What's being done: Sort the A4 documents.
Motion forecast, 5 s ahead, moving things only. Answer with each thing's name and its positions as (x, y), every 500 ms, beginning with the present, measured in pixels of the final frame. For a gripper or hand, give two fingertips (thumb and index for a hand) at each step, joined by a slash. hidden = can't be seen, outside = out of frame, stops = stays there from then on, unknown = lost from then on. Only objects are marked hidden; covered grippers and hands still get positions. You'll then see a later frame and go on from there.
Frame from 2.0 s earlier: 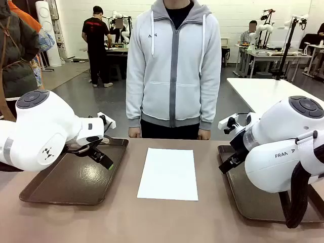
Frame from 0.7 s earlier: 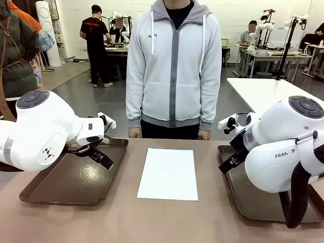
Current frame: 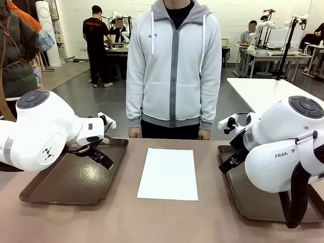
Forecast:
hand on the left: (139, 138)/(135, 140) (139, 137)/(135, 140) (139, 137)/(135, 140) (139, 137)/(136, 139) (139, 137)/(136, 139) (139, 137)/(136, 139) (139, 137)/(136, 139) (142, 134)/(141, 137) (148, 142)/(143, 146) (154, 150)/(145, 151) (148, 144)/(144, 145)
hand on the right: (199, 139)/(203, 142) (199, 139)/(203, 142) (199, 139)/(203, 141) (199, 139)/(203, 141) (199, 138)/(202, 141) (199, 138)/(202, 141) (199, 139)/(202, 141) (195, 135)/(195, 139) (196, 146)/(198, 152) (190, 146)/(195, 154) (189, 142)/(192, 149)
robot's left gripper: (110, 167)/(94, 156) (110, 167)/(94, 156) (105, 161)/(87, 152) (74, 133)/(57, 129) (43, 124)/(29, 123) stops
robot's right gripper: (239, 159)/(221, 171) (239, 159)/(221, 171) (245, 151)/(226, 159) (288, 118)/(269, 122) (316, 108)/(304, 111) (312, 115)/(301, 118) stops

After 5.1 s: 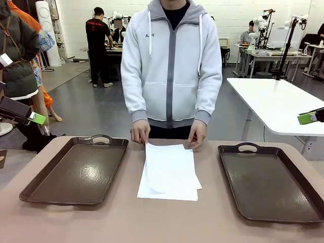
white A4 sheet: (170, 168) (166, 135) (157, 130) (153, 128) (160, 129) (160, 129) (154, 130) (149, 131) (153, 131) (159, 130) (159, 129)
hand on the left: (147, 142)/(143, 144) (139, 125)/(137, 127) (143, 120)/(138, 124) (143, 120)/(139, 124) (148, 122)/(143, 124) (146, 123)/(141, 125) (141, 124)/(137, 125) (139, 122)/(134, 124) (144, 121)/(139, 123) (148, 120)/(143, 123) (149, 119)/(143, 121)
hand on the right: (189, 141)/(192, 148) (178, 129)/(183, 133) (181, 126)/(185, 129) (180, 125)/(182, 129) (189, 127)/(193, 130) (223, 135)/(235, 139) (256, 141)/(275, 149) (256, 141)/(276, 149) (259, 141)/(281, 148) stops
robot's right gripper: (311, 116)/(300, 120) (311, 116)/(300, 120) (311, 116)/(300, 120) (311, 116)/(300, 120) (311, 116)/(300, 120) (311, 116)/(300, 120) (311, 116)/(300, 120) (311, 116)/(300, 120) (311, 116)/(300, 120) (306, 119)/(296, 121) (252, 133)/(246, 123)

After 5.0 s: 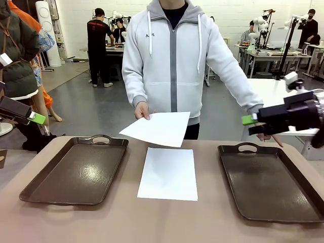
robot's right gripper: (252, 133)/(246, 123) (214, 130)/(211, 115) (202, 136)/(201, 118) (194, 136)/(193, 118) (188, 138)/(186, 119) (182, 134)/(182, 114) (179, 132)/(180, 112) (176, 128)/(176, 117) (176, 123)/(176, 122) (176, 123)/(176, 123) (176, 125)/(176, 125)

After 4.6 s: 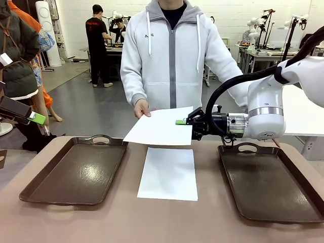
white A4 sheet: (163, 127) (163, 130) (166, 134) (170, 136) (169, 136) (179, 140) (203, 150) (227, 160) (248, 168) (260, 173) (257, 174)
hand on the left: (150, 116)/(143, 119) (149, 117)/(144, 122) (151, 120)/(147, 126) (151, 129)/(149, 133) (141, 137)/(138, 141) (139, 138)/(135, 141) (138, 138)/(135, 141) (138, 138)/(135, 141) (142, 138)/(138, 141) (149, 138)/(145, 141) (150, 138)/(146, 141)
robot's right gripper: (176, 123)/(176, 123) (177, 125)/(177, 125) (178, 124)/(178, 123) (178, 124)/(178, 124) (178, 124)/(178, 124) (178, 124)/(178, 124) (189, 130)/(189, 130) (226, 141)/(226, 141) (257, 150)/(257, 150) (260, 155)/(260, 155) (262, 163)/(262, 163)

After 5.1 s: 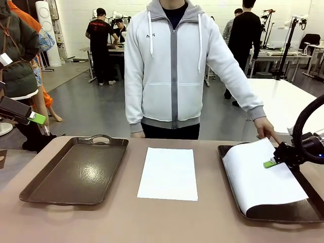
white A4 sheet: (258, 175) (268, 181) (268, 181) (268, 179) (269, 179) (269, 181) (270, 183) stops
hand on the right: (261, 139)/(282, 146) (262, 141)/(282, 147) (263, 140)/(282, 146) (263, 138)/(282, 145) (264, 138)/(283, 144) (261, 135)/(278, 141) (255, 129)/(267, 133) (218, 133)/(223, 137) (202, 136)/(204, 140) (200, 137)/(203, 140) (199, 138)/(202, 141)
robot's right gripper: (264, 166)/(264, 166) (273, 169)/(273, 169) (270, 169)/(270, 169) (273, 169)/(273, 169) (275, 169)/(271, 166) (281, 169)/(271, 160) (291, 174)/(275, 160) (296, 176)/(278, 160) stops

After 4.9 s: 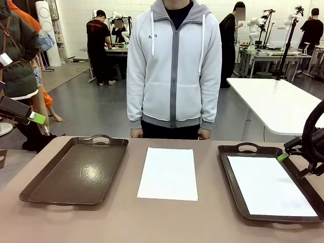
hand on the left: (141, 137)/(138, 140) (141, 137)/(137, 140) (141, 137)/(137, 140) (141, 137)/(137, 140) (140, 137)/(137, 140) (140, 137)/(136, 140) (139, 137)/(136, 140) (140, 137)/(137, 140) (148, 142)/(141, 146) (150, 146)/(142, 150) (147, 147)/(141, 149)
hand on the right: (199, 138)/(202, 141) (199, 138)/(202, 141) (199, 138)/(202, 141) (199, 139)/(202, 141) (199, 139)/(202, 141) (199, 139)/(202, 141) (198, 139)/(202, 141) (196, 137)/(199, 140) (194, 143)/(198, 149) (192, 146)/(196, 152) (190, 143)/(193, 150)
robot's right gripper: (297, 176)/(279, 161) (297, 176)/(279, 161) (297, 176)/(279, 160) (275, 142)/(258, 133) (266, 124)/(260, 126) (290, 123)/(293, 126) (281, 119)/(287, 117) stops

